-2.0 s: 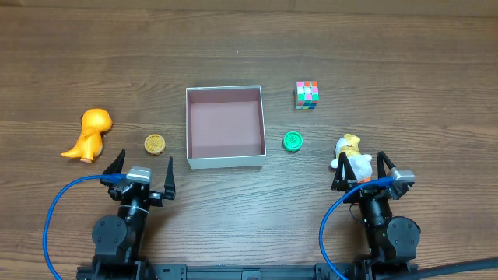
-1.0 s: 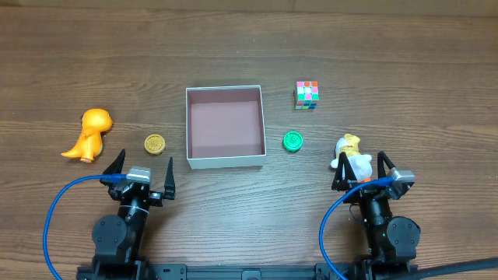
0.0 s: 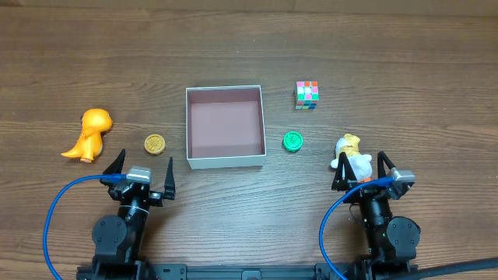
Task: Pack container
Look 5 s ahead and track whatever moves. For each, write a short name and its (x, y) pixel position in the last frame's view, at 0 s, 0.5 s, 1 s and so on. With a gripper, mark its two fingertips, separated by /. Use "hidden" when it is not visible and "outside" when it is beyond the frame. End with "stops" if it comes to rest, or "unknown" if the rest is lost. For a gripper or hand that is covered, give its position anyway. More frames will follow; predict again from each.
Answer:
robot's right gripper: (342, 154)/(379, 153) (342, 154)/(379, 153) (342, 154)/(379, 153) (336, 156)/(367, 149) (339, 127)/(377, 124) (334, 73)/(373, 78) (295, 84)/(334, 85) (296, 87)/(333, 88) (291, 79)/(326, 76) (289, 84)/(324, 81) (290, 87)/(324, 88)

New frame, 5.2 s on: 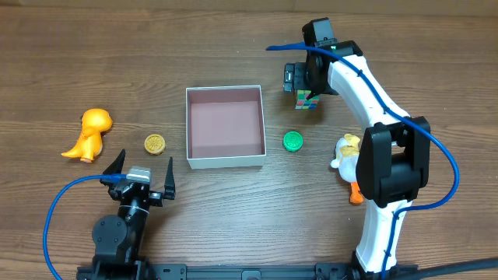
multicolored puzzle cube: (307, 95) (307, 95) (307, 95) (307, 95) (309, 97) (308, 96) (294, 89) (268, 90) (252, 96) (251, 103) (249, 104)
robot's right gripper: (290, 84)/(324, 86) (293, 82)/(327, 84) (293, 90)/(327, 92) (296, 90)/(324, 91) (301, 90)/(320, 91) (303, 90)/(322, 91) (300, 65)/(322, 65) (248, 86)/(271, 81) (238, 88)/(260, 85) (239, 102)/(260, 98) (236, 97)/(256, 94)

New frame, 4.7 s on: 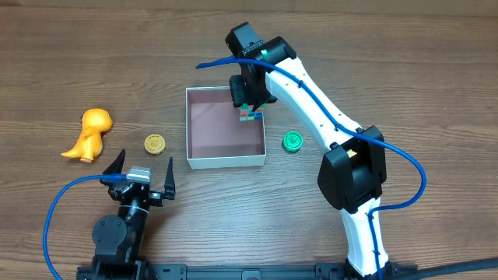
multicolored puzzle cube: (251, 107) (247, 103) (248, 106) (246, 108) (243, 109) stops
robot's right gripper: (239, 101)/(259, 97) (236, 96)/(256, 93) (237, 99)/(257, 96) (237, 101)/(257, 98) (235, 101)/(259, 97) (232, 88)/(257, 85) (226, 85)/(226, 85) (227, 100)/(227, 100) (223, 104)/(225, 104) stops

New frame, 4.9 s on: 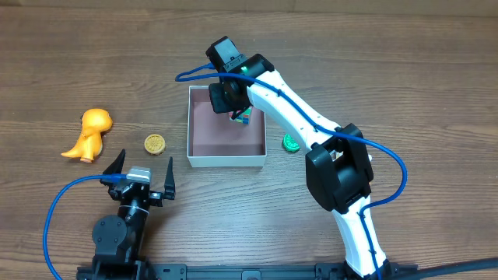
multicolored puzzle cube: (242, 110) (242, 110) (245, 110) (249, 110) (252, 110) stops
robot's right gripper: (223, 105)/(225, 104) (224, 103)/(225, 103) (228, 107)/(230, 107) (234, 107)/(236, 106) (237, 106)/(239, 106) (231, 92)/(237, 90) (222, 69)/(262, 61) (268, 42)/(312, 42) (318, 86)/(363, 88) (338, 137)/(379, 145) (334, 159)/(371, 166)

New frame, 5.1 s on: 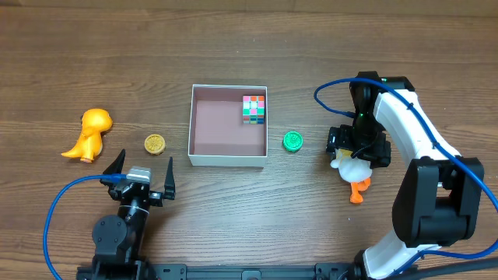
white plush duck: (352, 165) (352, 165) (347, 160) (343, 151) (334, 104) (268, 107) (259, 108) (250, 109) (243, 111) (242, 116) (244, 117)
robot's right gripper: (334, 160)/(371, 167) (332, 163)/(369, 169) (338, 160)/(360, 164) (341, 156)/(352, 158) (329, 104)/(338, 107) (265, 111)/(274, 113) (242, 116)/(252, 118) (247, 114)/(257, 117) (239, 119)/(249, 122) stops

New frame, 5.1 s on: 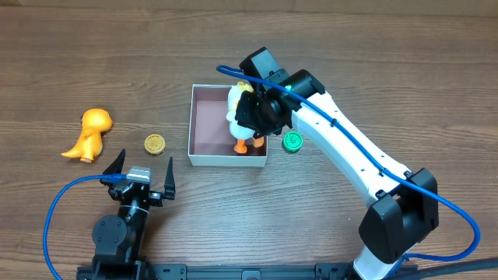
white plush duck: (244, 117) (248, 124) (248, 124) (248, 124) (246, 125) (239, 125) stops
robot's right gripper: (241, 122)/(251, 125) (245, 130)/(258, 135) (242, 127)/(258, 133) (243, 129)/(259, 135) (240, 127)/(263, 136) (230, 118)/(253, 127) (228, 108)/(228, 108) (229, 124)/(229, 124) (239, 130)/(239, 130) (244, 113)/(244, 113) (292, 91)/(292, 91)

